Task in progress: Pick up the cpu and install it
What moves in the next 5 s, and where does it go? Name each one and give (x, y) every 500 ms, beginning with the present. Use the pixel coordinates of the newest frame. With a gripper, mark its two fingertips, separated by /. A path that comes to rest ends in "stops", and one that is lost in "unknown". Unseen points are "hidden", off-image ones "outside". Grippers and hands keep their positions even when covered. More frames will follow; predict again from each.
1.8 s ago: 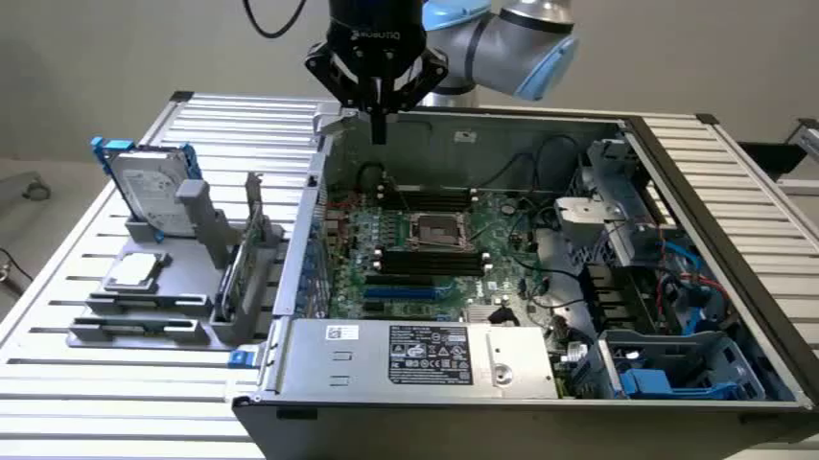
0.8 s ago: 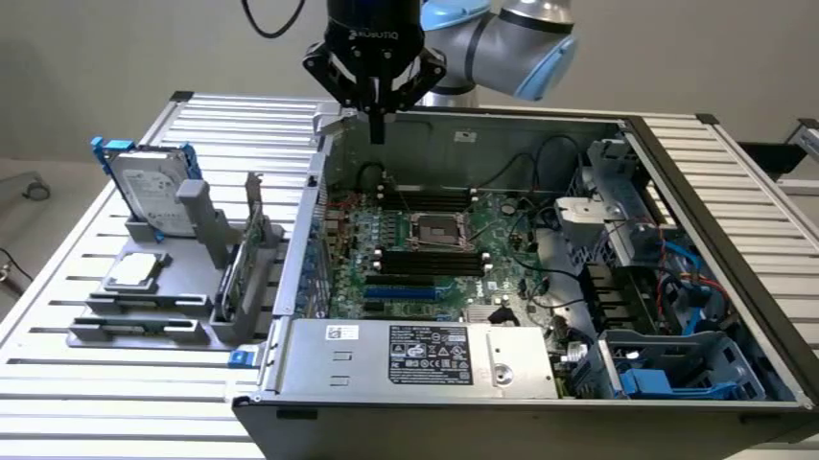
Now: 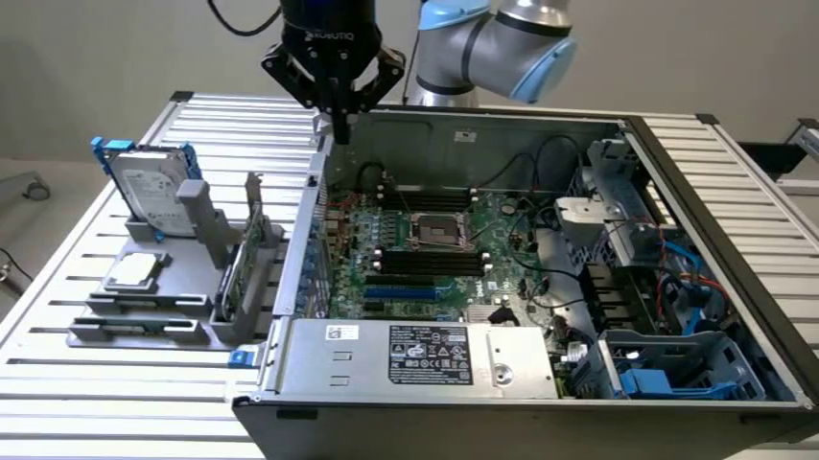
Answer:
gripper: (346, 138)/(345, 138) (324, 140)/(324, 140) (302, 143)/(301, 142) (280, 145)/(280, 145) (258, 148)/(258, 148) (237, 150)/(236, 150) (215, 153)/(214, 153) (193, 155)/(193, 155) (172, 157)/(172, 157) (151, 160)/(150, 160) (130, 162)/(129, 162)

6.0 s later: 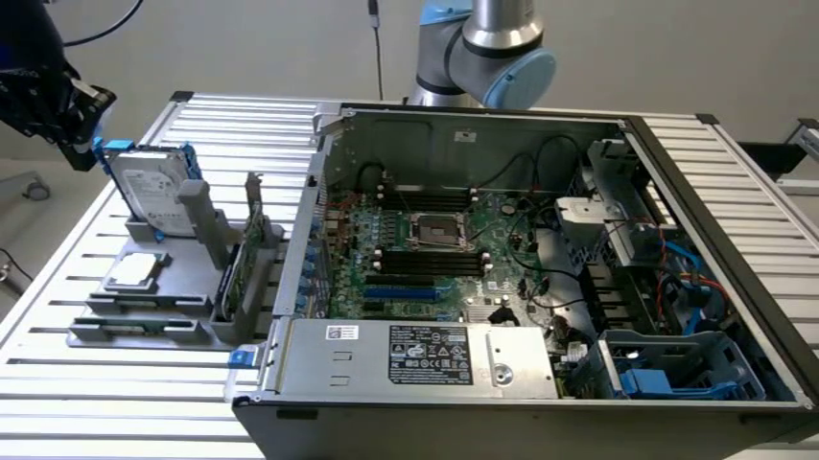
gripper: (89, 167)/(88, 167) (88, 167)/(88, 167) (88, 167)/(88, 167) (92, 167)/(85, 166) (100, 168)/(76, 165) (109, 167)/(64, 162) (113, 172)/(62, 167) (114, 178)/(65, 173) (117, 184)/(67, 179) (119, 190)/(71, 185) (122, 196)/(74, 192)

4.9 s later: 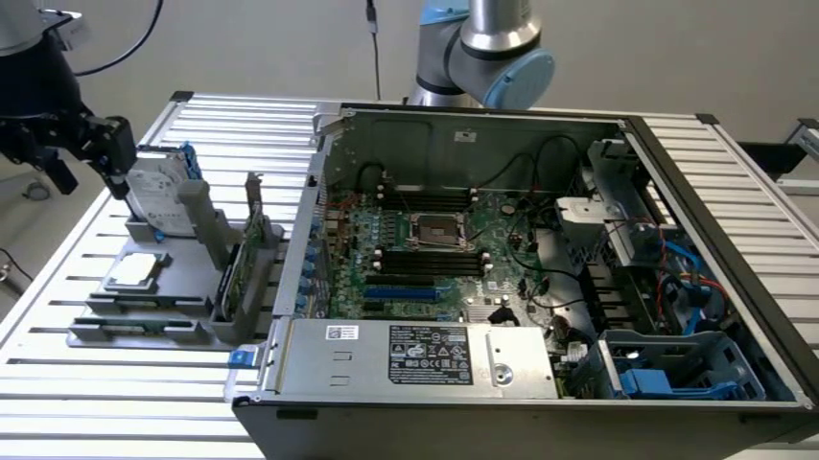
gripper: (122, 195)/(74, 190) (125, 200)/(77, 196) (128, 207)/(80, 203) (129, 215)/(82, 212) (130, 224)/(83, 221) (132, 232)/(85, 229) (135, 238)/(88, 236) (139, 243)/(92, 241) (143, 249)/(97, 247) (146, 254)/(101, 252) (150, 259)/(105, 257)

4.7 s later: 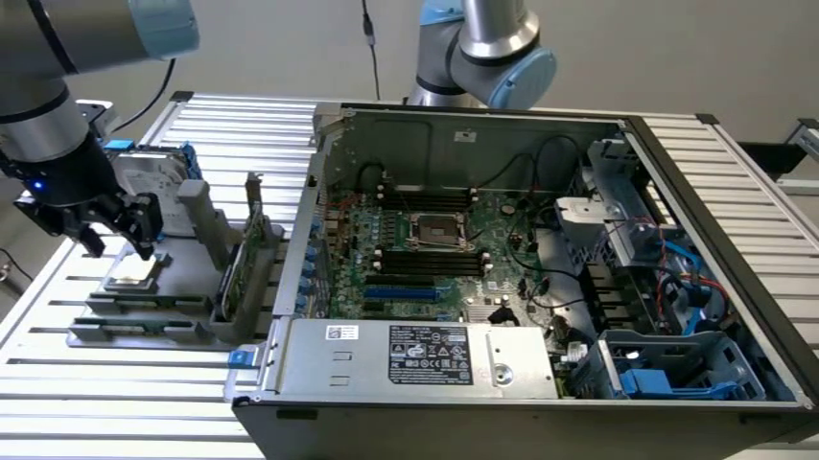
gripper: (148, 256)/(102, 254) (151, 261)/(107, 259) (154, 265)/(110, 263) (156, 268)/(113, 266) stops

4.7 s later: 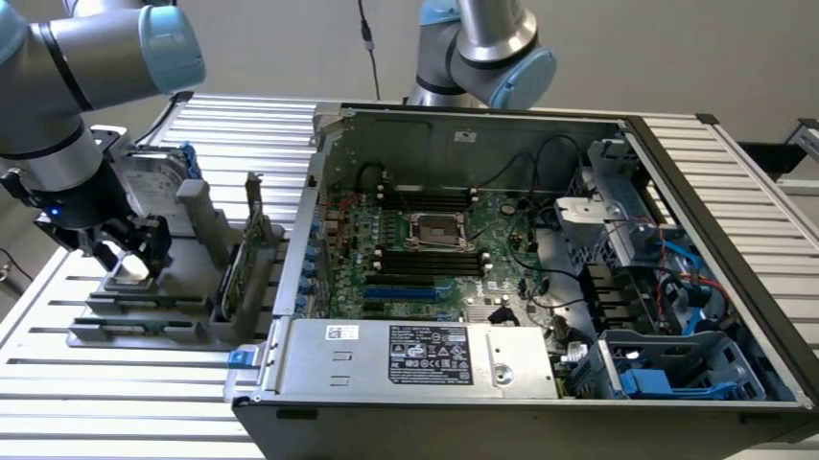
silver square CPU: (133, 270) (133, 270) (133, 270) (133, 270) (131, 265) (128, 261) (125, 256) (123, 252) (114, 239) (106, 226) (104, 212)
gripper: (157, 272)/(115, 268) (157, 272)/(115, 268) (157, 272)/(115, 268) (154, 272)/(118, 269) (153, 272)/(119, 269) (151, 269)/(117, 266) (148, 264)/(113, 260) (143, 255)/(107, 252) (136, 244)/(99, 240) (128, 230)/(91, 227) (122, 216)/(83, 212)

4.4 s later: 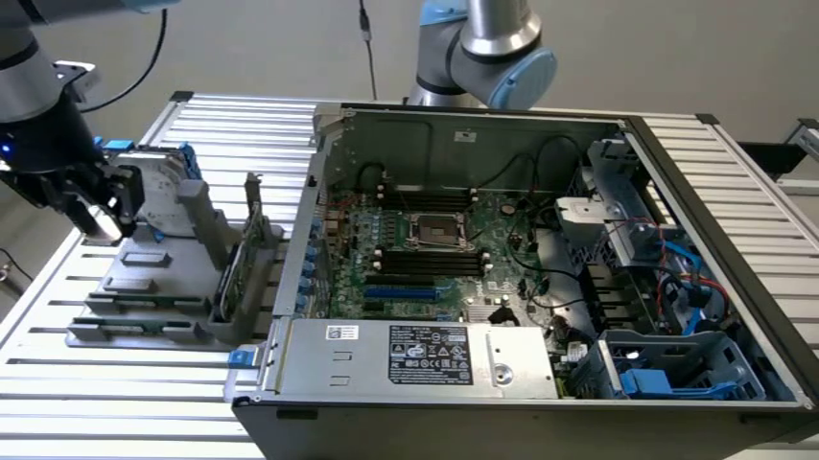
silver square CPU: (106, 229) (104, 215) (103, 200) (101, 186) (104, 172) (114, 159) (124, 146) (143, 141) (161, 137) (180, 133) (198, 129)
gripper: (130, 233)/(93, 230) (123, 219)/(84, 215) (121, 205)/(81, 201) (123, 190)/(82, 186) (129, 174)/(86, 170) (140, 159)/(95, 154) (154, 148)/(109, 143) (169, 141)/(122, 135) (185, 136)/(138, 129) (205, 133)/(157, 126) (227, 131)/(179, 124)

